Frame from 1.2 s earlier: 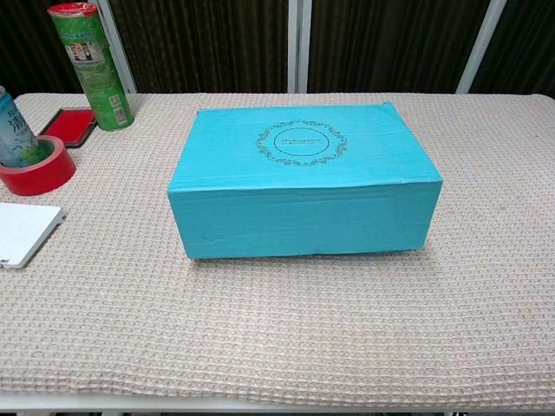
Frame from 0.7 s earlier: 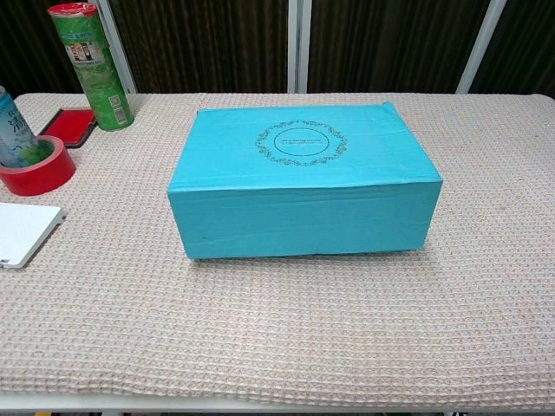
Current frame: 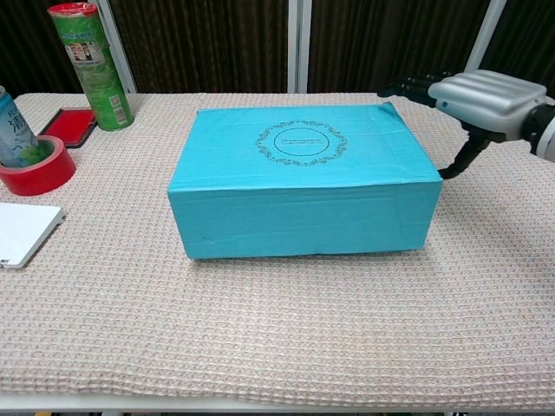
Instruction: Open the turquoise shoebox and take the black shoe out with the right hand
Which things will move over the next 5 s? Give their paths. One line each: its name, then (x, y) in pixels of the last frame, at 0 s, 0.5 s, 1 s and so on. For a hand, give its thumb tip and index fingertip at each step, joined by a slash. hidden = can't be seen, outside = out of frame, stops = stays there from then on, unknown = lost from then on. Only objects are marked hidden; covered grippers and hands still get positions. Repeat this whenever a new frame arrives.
turquoise shoebox: (304, 179) (282, 182) (270, 178) (251, 151) (258, 159) (257, 178) (257, 181) (252, 175) (290, 112) (290, 131) (270, 188)
black shoe: hidden hidden hidden (254, 179) (254, 183) (254, 180) (254, 179) (252, 160) (297, 71) (291, 65) (260, 96)
five-fingered robot hand: (438, 175)/(379, 94) (414, 168)/(341, 111) (406, 150)/(356, 90) (365, 76)/(388, 67) (369, 11)/(387, 22) (352, 93)/(328, 17) (305, 187)/(246, 105) (266, 180)/(224, 122) (313, 86)/(269, 38) (318, 82)/(268, 28) (296, 116)/(243, 55)

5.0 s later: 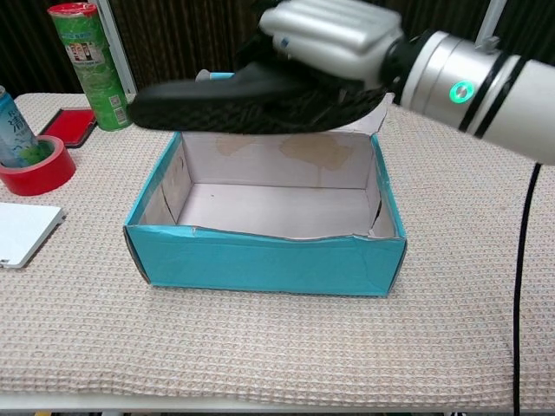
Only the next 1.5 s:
black shoe: (258, 98) (474, 75) (481, 168) (481, 168)
five-fingered robot hand: (295, 119)/(241, 56) (498, 88)/(464, 28) (488, 150)/(454, 102) (533, 91)/(481, 59)

